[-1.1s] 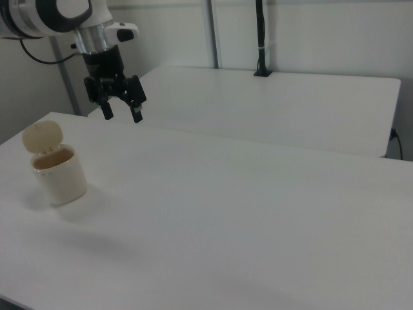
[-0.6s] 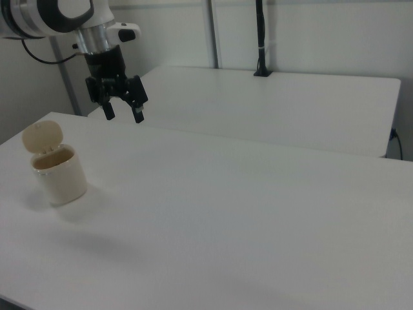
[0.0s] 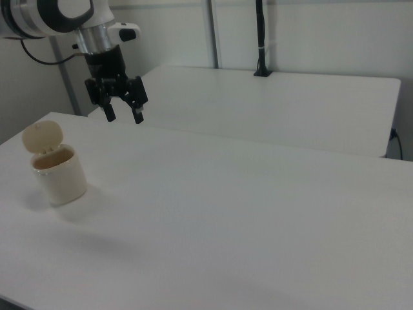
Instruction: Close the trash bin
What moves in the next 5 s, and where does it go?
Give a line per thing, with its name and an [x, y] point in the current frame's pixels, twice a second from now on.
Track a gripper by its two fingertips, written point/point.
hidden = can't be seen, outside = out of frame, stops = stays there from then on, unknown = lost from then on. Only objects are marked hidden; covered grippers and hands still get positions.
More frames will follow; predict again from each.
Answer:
cream trash bin lid: [43, 137] [43, 137] [43, 137] [43, 137] [43, 137] [43, 138] [44, 138] [45, 142] [49, 150] [53, 157] [53, 158]
gripper: [139, 122]/[114, 121] [130, 126]/[125, 125] [122, 124]/[121, 124] [79, 103]/[78, 103] [51, 98]/[51, 98] [27, 108]/[27, 108] [40, 118]/[40, 118] [49, 132]/[49, 132] [55, 151]/[55, 152] [56, 158]/[55, 158] [56, 158]/[56, 158]

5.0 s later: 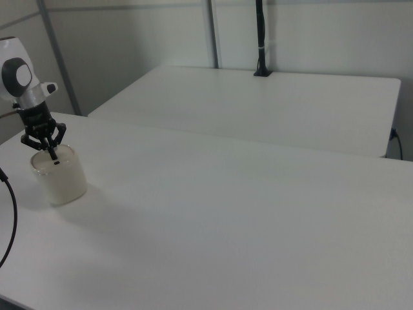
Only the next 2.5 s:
gripper: [56, 158]/[56, 158] [62, 149]/[62, 149] [88, 131]/[88, 131] [112, 123]/[107, 123] [126, 125]/[100, 122] [128, 123]/[101, 120]

